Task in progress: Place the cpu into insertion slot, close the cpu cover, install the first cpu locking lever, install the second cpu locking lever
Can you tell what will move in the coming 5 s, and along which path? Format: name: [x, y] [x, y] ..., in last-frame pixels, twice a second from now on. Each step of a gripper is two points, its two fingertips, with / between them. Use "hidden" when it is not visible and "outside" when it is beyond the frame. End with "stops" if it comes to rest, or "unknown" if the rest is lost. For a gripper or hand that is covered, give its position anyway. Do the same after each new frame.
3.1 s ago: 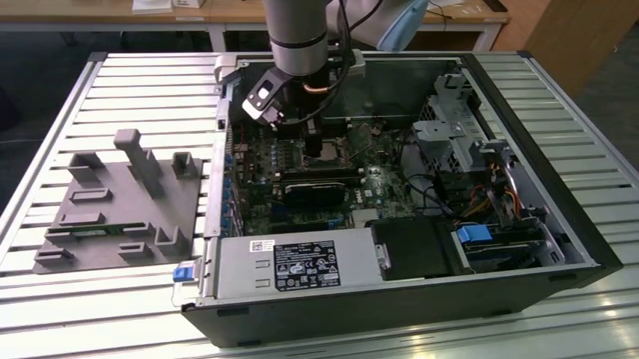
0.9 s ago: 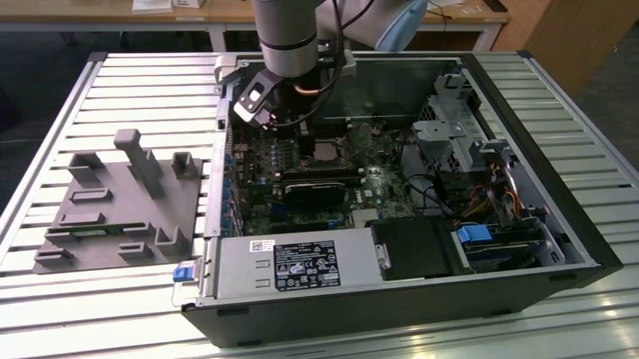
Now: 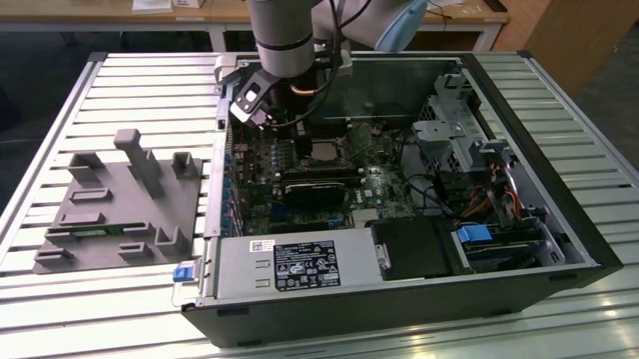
gripper: [306, 162]/[302, 141] [307, 162]/[303, 141] [311, 162]/[306, 141] [314, 161]/[310, 141] [317, 162]/[313, 141] [320, 161]/[315, 141] [322, 160]/[317, 139] [322, 159]/[318, 139] [322, 159]/[318, 139] [322, 156]/[319, 143] [321, 153]/[320, 147]

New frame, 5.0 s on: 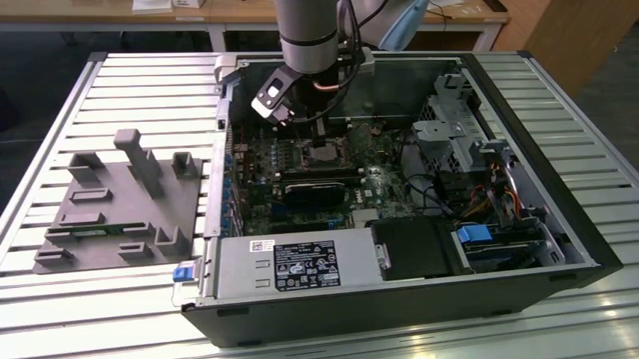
gripper: [321, 153]/[320, 147] [320, 150]/[320, 150] [321, 150]/[321, 150] [321, 151]/[321, 150] [322, 151]/[321, 150] [322, 149]/[322, 148] [322, 144]/[322, 144] [323, 139]/[323, 138] [325, 138]/[325, 137] [331, 137]/[331, 137] [331, 138]/[331, 137]

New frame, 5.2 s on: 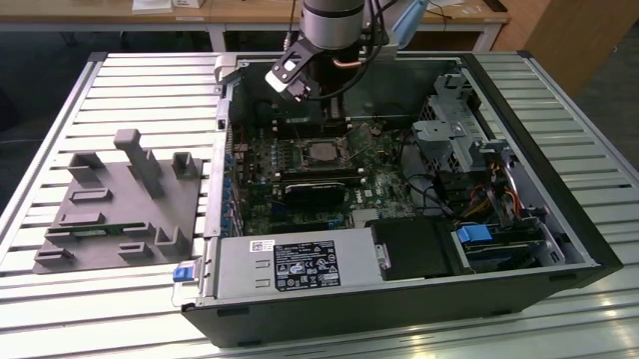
gripper: [331, 138]/[331, 137] [328, 138]/[328, 138] [328, 138]/[328, 138] [327, 138]/[327, 138] [328, 137]/[328, 136] [328, 133]/[328, 132] [332, 132]/[332, 132] [343, 132]/[343, 132] [355, 131]/[355, 131] [367, 130]/[366, 130] [374, 130]/[374, 130]

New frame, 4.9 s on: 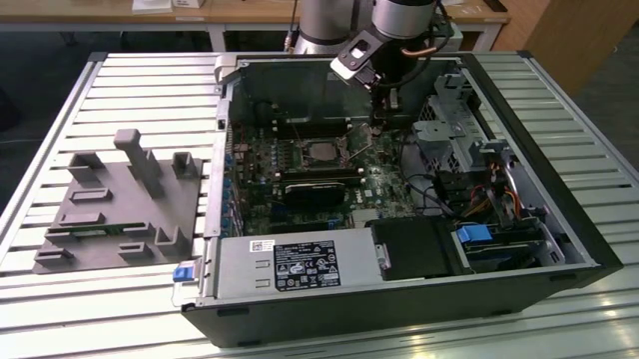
gripper: [373, 130]/[373, 130] [377, 130]/[377, 130] [378, 133]/[378, 133] [378, 135]/[378, 135] [378, 137]/[378, 137] [378, 139]/[378, 138] [378, 139]/[378, 138] [376, 139]/[376, 139] [374, 139]/[374, 139] [372, 139]/[372, 139] [363, 140]/[363, 139]

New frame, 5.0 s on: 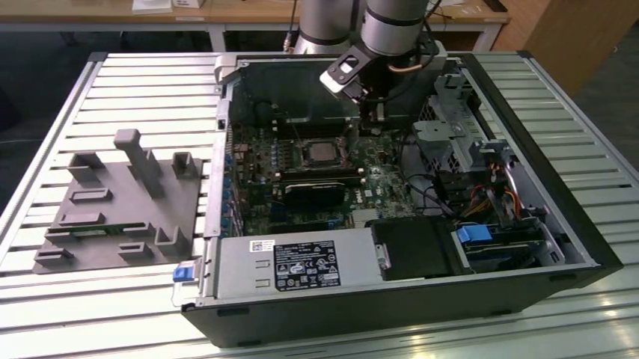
metal CPU locking lever: [352, 146] [349, 145] [346, 144] [342, 144] [339, 144] [337, 145] [335, 147] [333, 149] stops
gripper: [363, 140]/[363, 139] [354, 140]/[354, 140] [346, 141]/[346, 140] [344, 141]/[344, 141] [340, 141]/[340, 141] [335, 142]/[334, 142] [331, 145]/[330, 145] [328, 149]/[328, 149] stops

